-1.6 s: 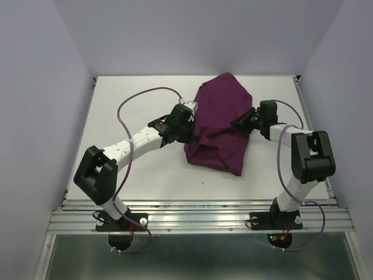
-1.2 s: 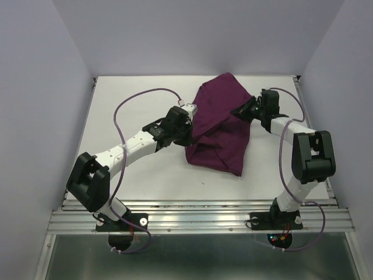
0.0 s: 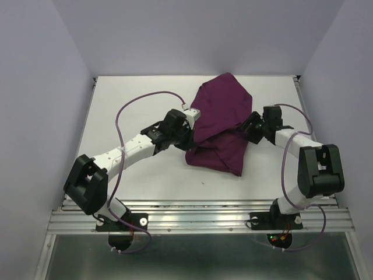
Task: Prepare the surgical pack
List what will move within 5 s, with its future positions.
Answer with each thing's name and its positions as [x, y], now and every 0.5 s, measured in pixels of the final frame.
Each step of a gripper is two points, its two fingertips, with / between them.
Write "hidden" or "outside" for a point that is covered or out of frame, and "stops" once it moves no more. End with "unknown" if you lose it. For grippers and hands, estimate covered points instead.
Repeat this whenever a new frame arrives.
left gripper: [195, 146]/[192, 148] [195, 146]/[192, 148] [195, 146]/[192, 148] [195, 146]/[193, 149] [198, 149]/[195, 151] [201, 155]/[199, 157] [202, 159]/[200, 161] [202, 160]/[200, 162] [203, 160]/[200, 162] [203, 160]/[201, 162] [211, 151]/[204, 166]
right gripper: [238, 128]/[245, 138] [239, 131]/[243, 137] [240, 131]/[242, 134] [242, 121]/[243, 123] [242, 114]/[243, 116] [243, 115]/[244, 117] [243, 117]/[248, 124] [241, 119]/[247, 127] [238, 116]/[242, 121] [238, 107]/[240, 109] [241, 117]/[242, 119]

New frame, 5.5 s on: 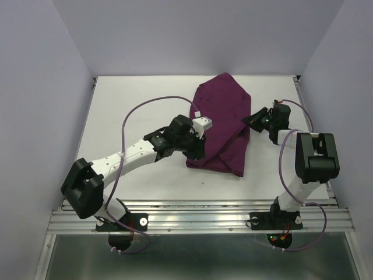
left gripper: [204, 155]/[196, 159] [196, 164]/[194, 166] [198, 164]/[195, 166] [200, 120]/[195, 123] [200, 117]/[196, 118] [196, 139]/[192, 140] [202, 151]/[199, 151] [203, 154]/[200, 155] [204, 155]/[201, 155] [204, 155]/[201, 155] [203, 133]/[200, 147]
right gripper: [242, 120]/[243, 121] [242, 117]/[243, 119] [241, 120]/[242, 122] [246, 115]/[251, 120] [237, 96]/[240, 103] [219, 86]/[214, 104] [217, 95]/[214, 108] [214, 107]/[216, 109] [214, 104]/[216, 106] [215, 102]/[216, 105] [227, 86]/[223, 99]

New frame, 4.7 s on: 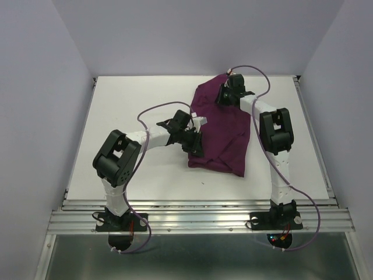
purple surgical drape: [220, 125] [220, 125] [220, 125] [220, 125] [220, 126] [220, 127] [220, 127] [238, 138] [243, 153] [241, 160] [241, 149]
left gripper: [204, 155]/[199, 156] [202, 119]/[201, 141] [193, 128]/[191, 136] [191, 144]/[188, 145] [195, 161]/[192, 161] [193, 164]/[190, 165] [196, 169]/[194, 170] [195, 147]/[193, 148] [189, 132]/[186, 133] [183, 139]/[180, 139] [183, 138]/[181, 139]
right gripper: [216, 100]/[218, 104] [235, 77]/[227, 95] [241, 112]/[239, 121] [242, 145]/[244, 147] [241, 157]/[243, 159] [242, 135]/[244, 138] [237, 131]/[239, 134] [235, 147]/[238, 150] [235, 148]/[237, 151] [233, 147]/[235, 150] [235, 136]/[237, 139]

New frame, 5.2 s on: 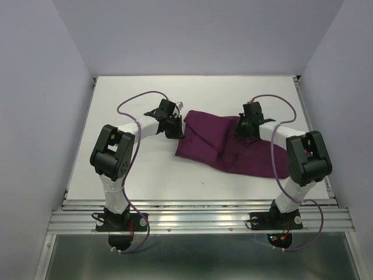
purple surgical drape: [241, 145] [241, 145] [241, 145] [243, 144] [244, 144] [243, 143] [242, 142] [233, 139] [214, 135] [220, 131] [222, 130]
left gripper: [184, 137]/[181, 139] [185, 137]/[182, 139] [187, 138]/[184, 139] [190, 140]/[187, 142] [186, 138]/[184, 139] [184, 137]/[181, 138] [183, 137]/[180, 138] [188, 137]/[185, 138] [194, 137]/[192, 139] [203, 138]/[200, 140] [206, 140]/[203, 142]
right gripper: [235, 132]/[238, 135] [249, 121]/[253, 126] [273, 118]/[281, 126] [286, 139]/[296, 153] [289, 152]/[299, 168] [291, 151]/[298, 164] [294, 149]/[298, 155] [266, 117]/[268, 120] [202, 106]/[205, 109] [195, 108]/[197, 112] [195, 112]/[197, 115]

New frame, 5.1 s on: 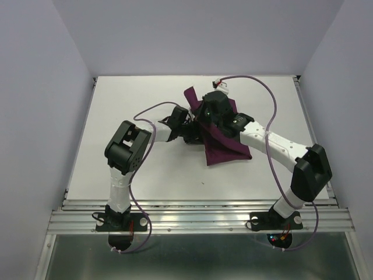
purple surgical drape: [222, 130] [214, 135] [206, 139] [200, 143] [200, 143] [203, 143] [202, 139] stops
left gripper: [206, 141]/[203, 143] [187, 135]/[185, 137] [169, 129]/[167, 131] [158, 127]/[157, 129] [181, 143]/[178, 145] [186, 139]/[183, 142] [172, 108]/[179, 127] [169, 120]/[180, 143] [177, 146]/[178, 153] [177, 148]/[175, 151] [177, 154]/[175, 157]
right gripper: [195, 113]/[198, 116] [188, 125]/[190, 134] [182, 137]/[182, 153] [186, 143]/[187, 161] [236, 129]/[239, 132] [237, 151]/[240, 154] [232, 145]/[236, 149] [219, 149]/[224, 153] [205, 150]/[211, 153] [193, 153]/[199, 155] [187, 161]/[193, 162]

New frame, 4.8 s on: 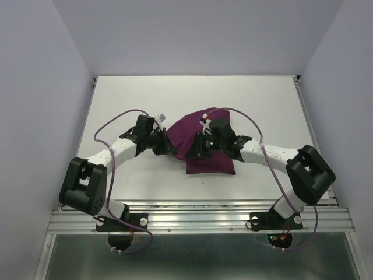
left gripper: [177, 151]/[175, 153] [177, 158]/[174, 160] [175, 152]/[174, 157] [168, 115]/[176, 136] [179, 127]/[179, 135] [185, 132]/[182, 134] [183, 130]/[179, 132] [184, 143]/[181, 145] [185, 154]/[182, 156] [178, 149]/[174, 151] [174, 152]/[171, 154]
right gripper: [186, 156]/[192, 157] [188, 167]/[193, 167] [193, 155]/[198, 157] [221, 119]/[226, 123] [220, 118]/[225, 121] [223, 120]/[227, 122] [233, 127]/[238, 130] [231, 143]/[235, 146] [226, 154]/[230, 156] [217, 142]/[221, 145] [201, 137]/[205, 139]

